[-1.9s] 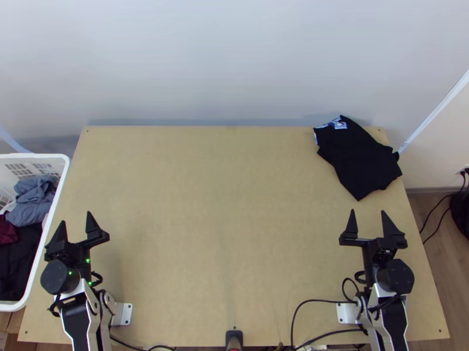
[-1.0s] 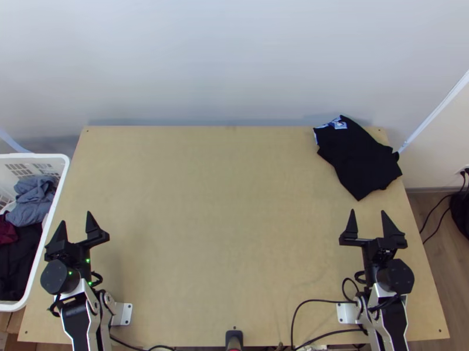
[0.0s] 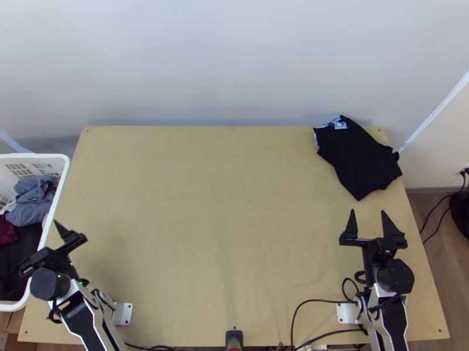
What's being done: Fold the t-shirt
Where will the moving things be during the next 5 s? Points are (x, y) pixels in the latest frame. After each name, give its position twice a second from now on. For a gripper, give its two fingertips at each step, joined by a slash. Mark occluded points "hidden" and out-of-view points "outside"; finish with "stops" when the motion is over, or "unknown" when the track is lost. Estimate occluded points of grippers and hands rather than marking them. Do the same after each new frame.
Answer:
blue-grey t-shirt: (32, 200) (32, 200) (32, 200) (32, 200) (32, 200) (33, 200) (28, 197) (7, 202) (20, 183) (103, 185) (147, 192)
robot's left gripper: (43, 225)/(43, 225) outside outside outside (5, 204)/(5, 204) (20, 211)/(20, 211) outside outside outside (86, 129)/(86, 129) (188, 174)/(188, 174)

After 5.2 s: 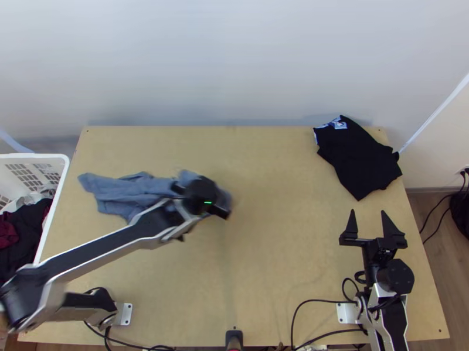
blue-grey t-shirt: (155, 196) (194, 199) (211, 200) stops
robot's left gripper: (216, 186)/(216, 186) (277, 189)/(277, 189) (284, 173)/(284, 173) (238, 150)/(238, 150) (186, 155)/(186, 155) (149, 157)/(149, 157) (156, 165)/(156, 165) (135, 177)/(135, 177) (128, 177)/(128, 177) (122, 179)/(122, 179) (121, 176)/(121, 176)
robot's right gripper: (368, 209)/(368, 209) (368, 209)/(368, 209) (368, 209)/(368, 209) (368, 209)/(368, 209) (368, 209)/(368, 209) (356, 211)/(356, 211) (314, 201)/(314, 201) (266, 196)/(266, 196) (254, 202)/(254, 202) (248, 203)/(248, 203) (254, 193)/(254, 193)

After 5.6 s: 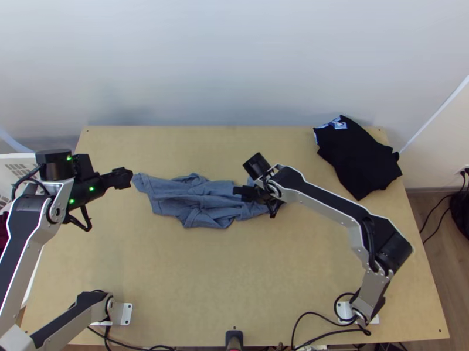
blue-grey t-shirt: (211, 200) (213, 198) (215, 196) (218, 195) (219, 194) (220, 194) (216, 176) (211, 157) (218, 134) (221, 112) (225, 87)
robot's left gripper: (122, 174)/(122, 174) (122, 174)/(122, 174) (151, 190)/(151, 190) (178, 215)/(178, 215) (193, 223)/(193, 223) (191, 216)/(191, 216) (152, 158)/(152, 158) (103, 122)/(112, 120) (39, 88)/(75, 77) (24, 70)/(58, 55) (30, 61)/(65, 48)
robot's right gripper: (250, 197)/(250, 197) (252, 191)/(252, 191) (281, 164)/(281, 164) (297, 165)/(297, 165) (299, 164)/(299, 164) (303, 163)/(303, 163) (311, 160)/(311, 160) (325, 115)/(325, 115) (353, 63)/(353, 63) (391, 31)/(391, 31) (382, 32)/(382, 32)

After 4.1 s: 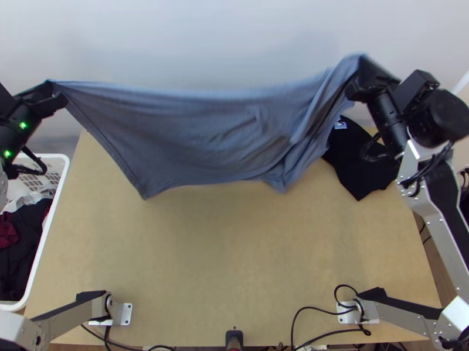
blue-grey t-shirt: (220, 129) (221, 108) (226, 81) (240, 115) (237, 205) (229, 246) (230, 240) (229, 219) (227, 211) stops
robot's left gripper: (34, 85)/(69, 73) (23, 66)/(59, 51) (23, 56)/(59, 42) outside outside/(5, 128) (86, 192)/(115, 183) (111, 176)/(135, 168) (130, 144)/(130, 144) (133, 137)/(133, 137) (126, 131)/(126, 131) (120, 141)/(120, 141)
robot's right gripper: (364, 49)/(364, 49) (395, 26)/(395, 26) (387, 27)/(387, 27) outside outside (345, 174)/(345, 174) (314, 157)/(314, 157) (303, 134)/(303, 134) (304, 123)/(304, 123) (317, 106)/(317, 106) (322, 168)/(322, 168)

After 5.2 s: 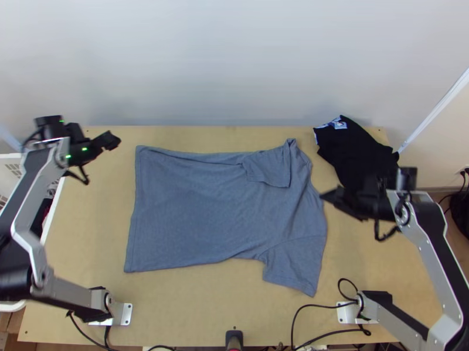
blue-grey t-shirt: (226, 210) (226, 210) (226, 210) (226, 210) (226, 210) (226, 210) (226, 210) (226, 210) (227, 208) (230, 193) (223, 161)
robot's left gripper: (113, 143)/(113, 143) (98, 142)/(98, 142) (100, 149)/(100, 149) (100, 149)/(100, 149) (104, 160)/(104, 160) (122, 249)/(122, 249) (128, 268)/(128, 268) (129, 271)/(129, 271) (133, 267)/(133, 267) (129, 213)/(129, 213) (89, 147)/(109, 143)
robot's right gripper: (327, 200)/(327, 200) (327, 233)/(327, 233) (327, 237)/(327, 237) (326, 233)/(326, 233) (319, 233)/(319, 233) (319, 233)/(319, 233) (319, 233)/(319, 233) (319, 233)/(319, 233) (320, 233)/(320, 233) (332, 199)/(332, 199) (339, 145)/(339, 145)

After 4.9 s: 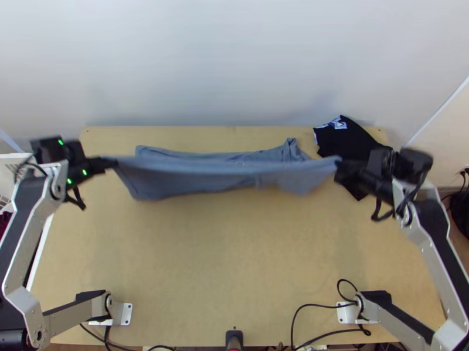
blue-grey t-shirt: (224, 171) (221, 120) (223, 89) (227, 143) (231, 196) (231, 263) (231, 253) (228, 232) (224, 209) (223, 202) (223, 206)
robot's left gripper: (107, 161)/(107, 161) (52, 93)/(86, 85) (25, 57)/(64, 45) outside outside (76, 205)/(88, 204) (89, 187)/(119, 183) (102, 167)/(128, 162) (103, 146)/(127, 140) (112, 148)/(120, 145) (116, 164)/(139, 155)
robot's right gripper: (336, 160)/(336, 160) (358, 73)/(358, 73) (376, 19)/(376, 19) outside outside (367, 183)/(367, 183) (342, 174)/(342, 174) (326, 156)/(326, 156) (315, 135)/(315, 135) (309, 131)/(309, 131) (309, 143)/(309, 143)

